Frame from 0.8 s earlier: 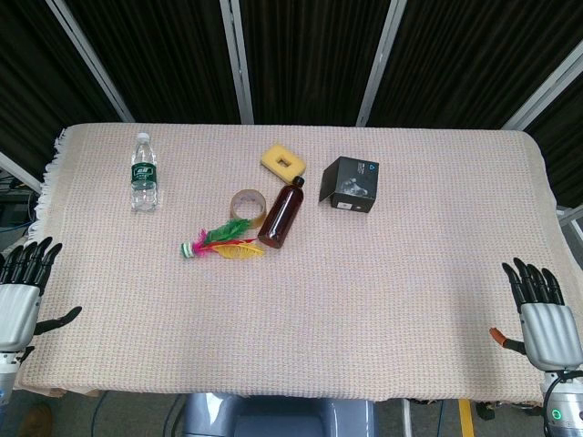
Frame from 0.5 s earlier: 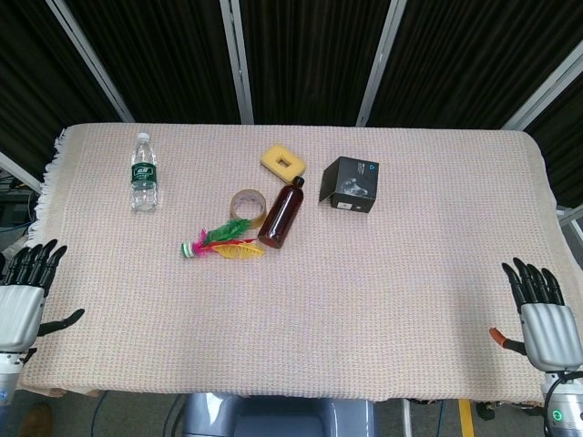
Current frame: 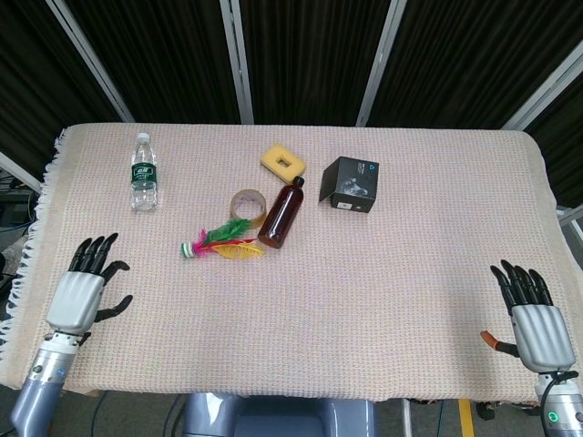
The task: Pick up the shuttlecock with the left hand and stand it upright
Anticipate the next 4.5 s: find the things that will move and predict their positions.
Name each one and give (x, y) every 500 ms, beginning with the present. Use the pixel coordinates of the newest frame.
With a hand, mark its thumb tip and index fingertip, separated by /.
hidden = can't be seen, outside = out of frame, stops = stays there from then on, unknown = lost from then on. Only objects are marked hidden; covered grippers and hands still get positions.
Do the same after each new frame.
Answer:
colorful feather shuttlecock: (220, 243) (220, 243) (220, 243) (220, 243) (223, 243) (214, 253) (189, 272) (189, 281) (185, 289) (170, 281)
left robot hand: (131, 297)/(128, 268) (187, 275)/(184, 242) (224, 258)/(221, 233) (220, 249)/(220, 229) (227, 252)/(223, 234) (220, 260)/(215, 248) (191, 275)/(189, 270) (192, 284)/(189, 280) (186, 301)/(186, 283) (148, 317)/(128, 260)
right robot hand: (482, 333)/(491, 267) (481, 338)/(490, 270) (485, 338)/(496, 269) (486, 342)/(496, 274) (485, 343)/(494, 275) (484, 344)/(492, 276) (482, 346)/(490, 278) stops

